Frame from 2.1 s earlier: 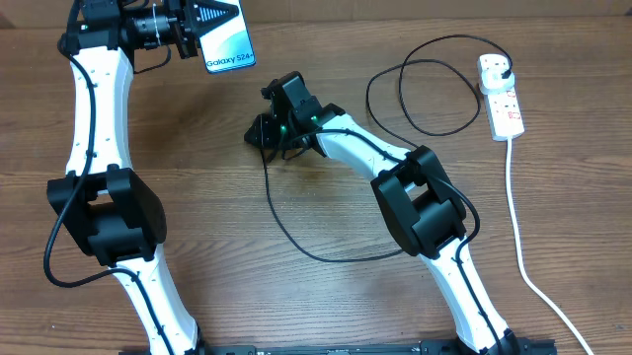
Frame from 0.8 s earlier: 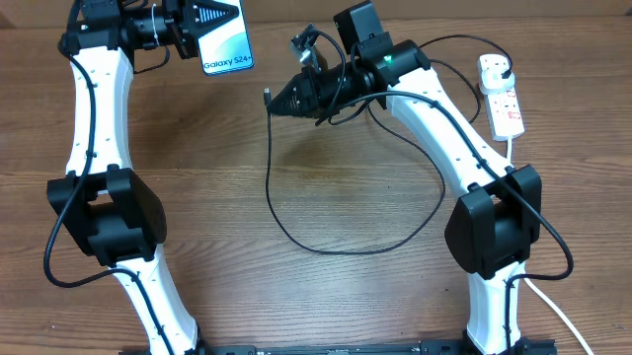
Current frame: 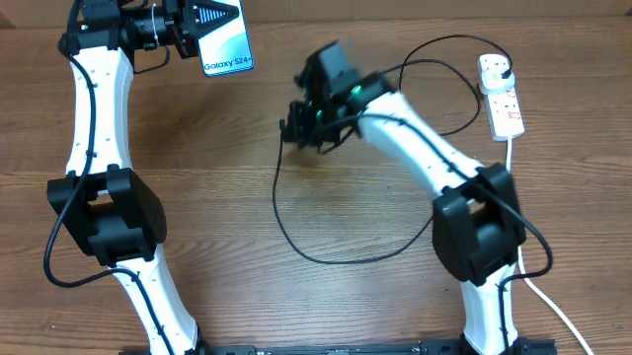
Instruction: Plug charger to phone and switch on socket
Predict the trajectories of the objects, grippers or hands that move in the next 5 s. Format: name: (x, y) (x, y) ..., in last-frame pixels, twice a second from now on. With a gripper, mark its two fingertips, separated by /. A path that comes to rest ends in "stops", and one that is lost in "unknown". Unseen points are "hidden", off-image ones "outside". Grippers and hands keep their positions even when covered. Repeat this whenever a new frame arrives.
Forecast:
robot's right gripper: (286, 138)/(286, 138) (292, 150)/(303, 152) (283, 136)/(301, 137) (284, 125)/(299, 124) (285, 134)/(289, 133) (305, 161)/(305, 161) (300, 163)/(302, 163) (299, 165)/(299, 165) (281, 145)/(281, 145) (265, 147)/(265, 147) (290, 159)/(290, 159)

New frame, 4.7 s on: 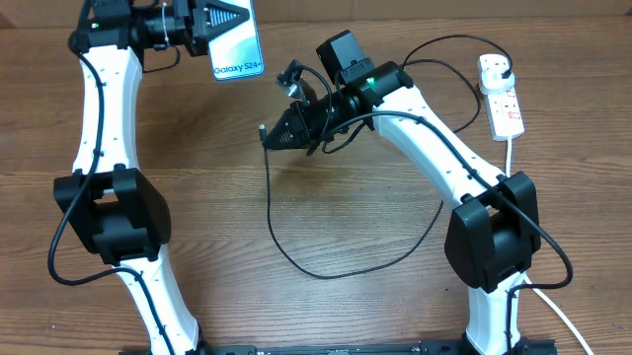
robot's right gripper: (270, 146)/(270, 146) (305, 173)/(305, 173) (315, 172)/(315, 172) (304, 174)/(320, 178) (286, 177)/(299, 182) (286, 175)/(298, 179) (293, 166)/(307, 168) (294, 166)/(304, 167) (294, 172)/(304, 173) (301, 174)/(301, 174) (306, 181)/(306, 181)

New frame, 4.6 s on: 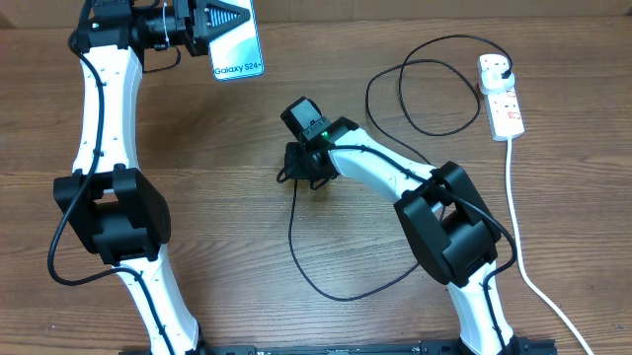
Galaxy S24+ smartphone: (233, 34) (233, 34) (233, 34) (233, 34) (233, 34) (235, 34) (242, 35) (249, 36) stops
black charging cable: (398, 154) (398, 154) (399, 155) (399, 155) (398, 153) (395, 147) (393, 142) (391, 137) stops
robot's left gripper: (248, 17)/(248, 17) (248, 17)/(248, 17) (248, 17)/(248, 17) (248, 17)/(248, 17) (248, 17)/(248, 17) (249, 18)/(249, 17) (265, 26)/(265, 26) stops
robot's right gripper: (300, 174)/(300, 174) (310, 182)/(310, 182) (308, 178)/(309, 178) (308, 180)/(308, 180) (292, 162)/(292, 162) (272, 150)/(272, 150) (266, 127)/(266, 127) (266, 111)/(266, 111) (265, 105)/(265, 105) stops

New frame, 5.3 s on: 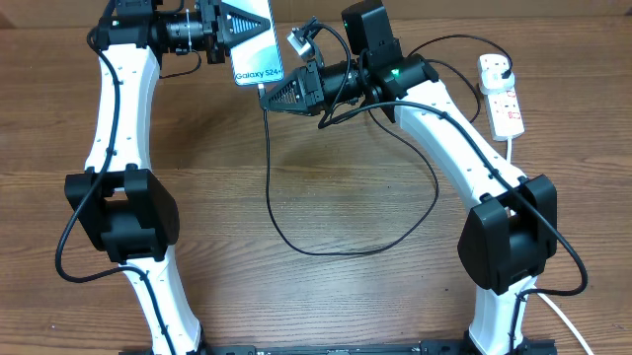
robot's right gripper: (265, 105)/(265, 105) (265, 104)/(265, 104) (265, 104)/(265, 104) (268, 101)/(268, 101) (268, 100)/(268, 100) (267, 97)/(267, 97) (267, 94)/(267, 94) (267, 94)/(267, 94) (264, 94)/(264, 94) (276, 88)/(276, 88) (269, 104)/(269, 104)

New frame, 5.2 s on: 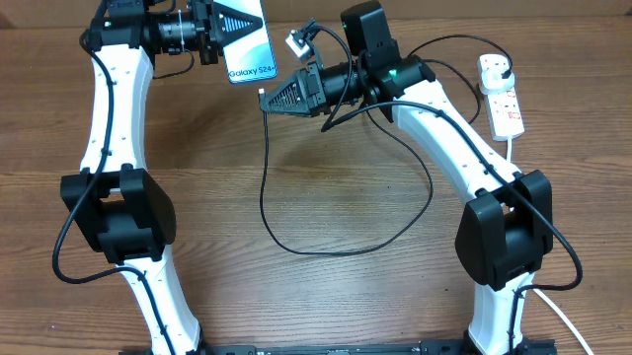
robot's right gripper: (265, 107)/(265, 107) (263, 102)/(263, 102) (263, 102)/(263, 102) (263, 103)/(263, 103) (263, 102)/(263, 102) (262, 101)/(262, 101) (263, 102)/(263, 102) (262, 101)/(262, 101) (262, 100)/(262, 100) (262, 97)/(262, 97) (261, 95)/(261, 95)

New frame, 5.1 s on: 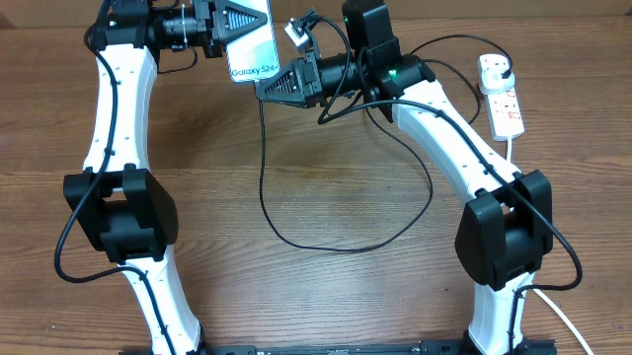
Galaxy S24+ smartphone: (249, 34) (251, 35) (257, 74) (265, 110) (274, 134) (274, 138) (274, 141) (277, 144) (281, 146) stops
black charging cable: (388, 133) (388, 133) (384, 143) (382, 152) (386, 159) stops
robot's left gripper: (265, 22)/(265, 22) (269, 23)/(269, 23) (271, 58)/(271, 58) (279, 110)/(279, 110) (283, 134)/(284, 133) (277, 142)/(277, 142) (273, 144)/(282, 140) (273, 144)/(280, 141) (273, 144)/(279, 142) (269, 147)/(280, 142) (255, 148)/(269, 144)
robot's right gripper: (261, 94)/(261, 94) (261, 93)/(269, 98) (298, 88)/(311, 97) (324, 103)/(346, 111) (321, 113)/(348, 120) (321, 114)/(349, 121) stops

